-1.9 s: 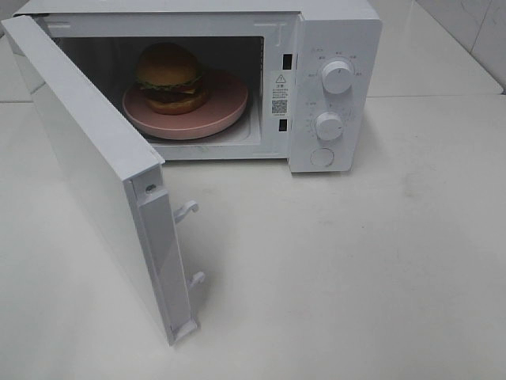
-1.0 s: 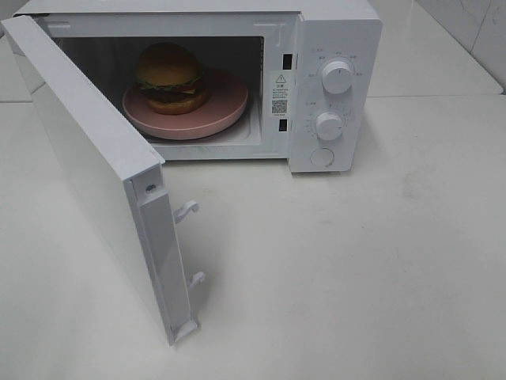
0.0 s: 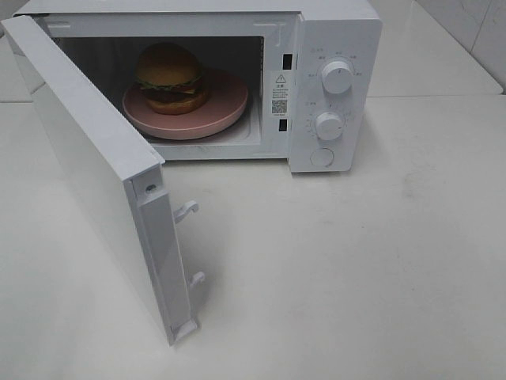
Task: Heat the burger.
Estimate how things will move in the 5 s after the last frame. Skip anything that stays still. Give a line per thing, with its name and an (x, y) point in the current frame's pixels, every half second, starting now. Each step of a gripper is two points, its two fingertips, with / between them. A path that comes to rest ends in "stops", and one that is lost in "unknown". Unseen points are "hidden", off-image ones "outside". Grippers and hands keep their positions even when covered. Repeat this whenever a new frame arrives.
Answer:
white microwave door: (104, 169) (104, 169) (104, 169) (104, 169) (104, 169) (104, 169) (104, 169) (128, 151) (155, 123) (162, 101) (162, 97)
left gripper: outside outside outside outside outside outside (54, 135)/(58, 142) (85, 120)/(89, 127) (133, 98)/(138, 103) (176, 79)/(182, 82) (206, 80)/(212, 83)

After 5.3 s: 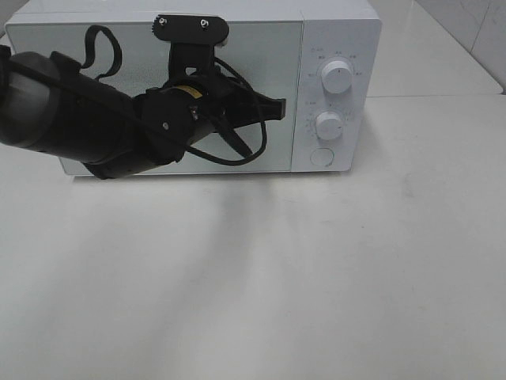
left gripper: (225, 81)/(231, 84) (240, 103)/(247, 106) (201, 132)/(217, 140) (163, 161)/(187, 175) (62, 143)/(87, 160) outside outside outside outside outside outside

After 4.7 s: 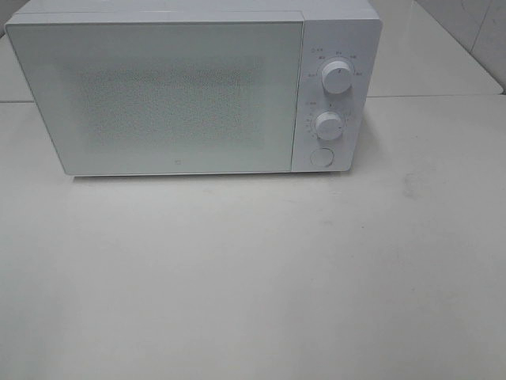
right gripper: outside outside outside outside outside outside (437, 100)/(473, 83) (406, 120)/(455, 109) (360, 143)/(415, 141) (337, 149)/(389, 150) (322, 139)/(369, 139)

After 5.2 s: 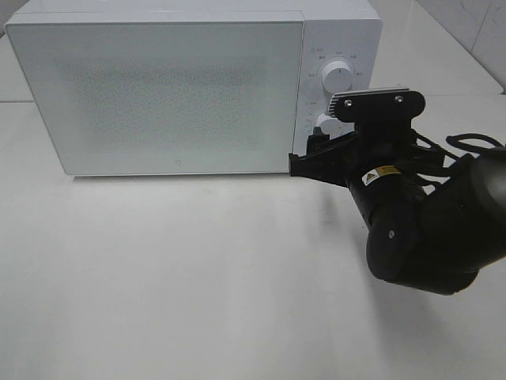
right gripper: (315, 132)/(360, 132) (308, 127)/(353, 127) (307, 124)/(349, 124) (311, 124)/(346, 125) (315, 123)/(343, 125) (318, 118)/(340, 132) (325, 114)/(334, 137) (331, 112)/(327, 139) (333, 112)/(324, 139) (333, 112)/(324, 140) (331, 108)/(323, 146)

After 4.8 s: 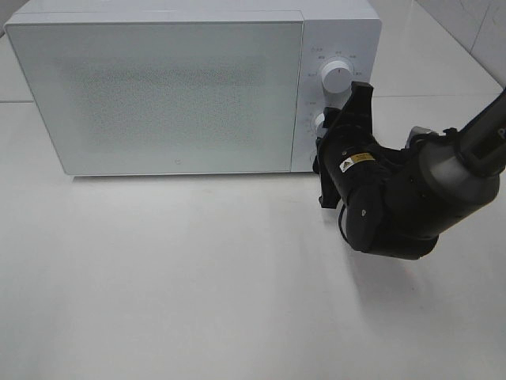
right gripper: (332, 112)/(325, 141) (329, 102)/(321, 153) (307, 136)/(336, 170) (324, 189)/(343, 182) (349, 233)/(364, 195) (398, 234)/(427, 190) outside outside outside outside outside

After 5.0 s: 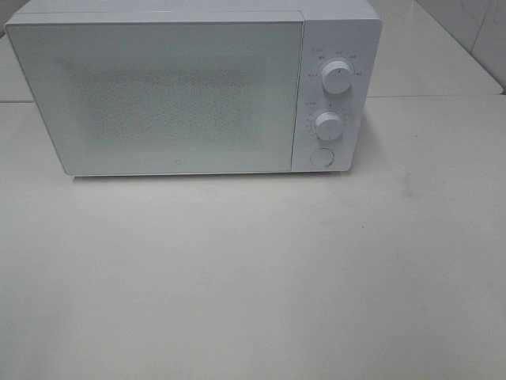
right gripper: outside outside (470, 129)/(474, 117) (433, 116)/(461, 96) (420, 138)/(448, 128) (368, 160)/(387, 159) (325, 172)/(340, 171) (316, 169)/(329, 169) (328, 167)/(336, 171) (330, 165)/(334, 172) (326, 162)/(328, 169)

